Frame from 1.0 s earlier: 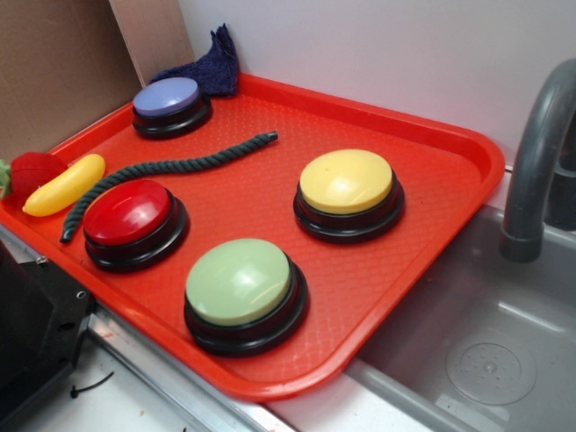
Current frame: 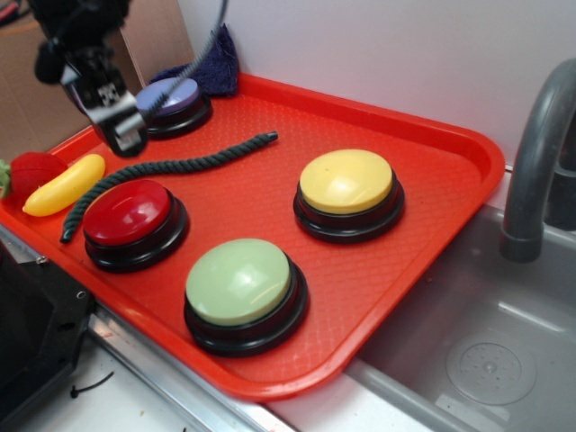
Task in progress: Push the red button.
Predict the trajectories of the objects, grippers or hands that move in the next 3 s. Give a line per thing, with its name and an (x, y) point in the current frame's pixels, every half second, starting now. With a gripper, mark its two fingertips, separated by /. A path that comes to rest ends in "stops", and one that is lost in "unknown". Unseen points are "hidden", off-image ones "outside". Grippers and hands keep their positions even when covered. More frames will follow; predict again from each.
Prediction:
robot's right gripper: (103, 115)/(139, 143) (121, 165)/(153, 196) (129, 186)/(158, 219) (120, 180)/(151, 212) (120, 129)/(155, 158) (110, 106)/(147, 132) (94, 85)/(133, 111)

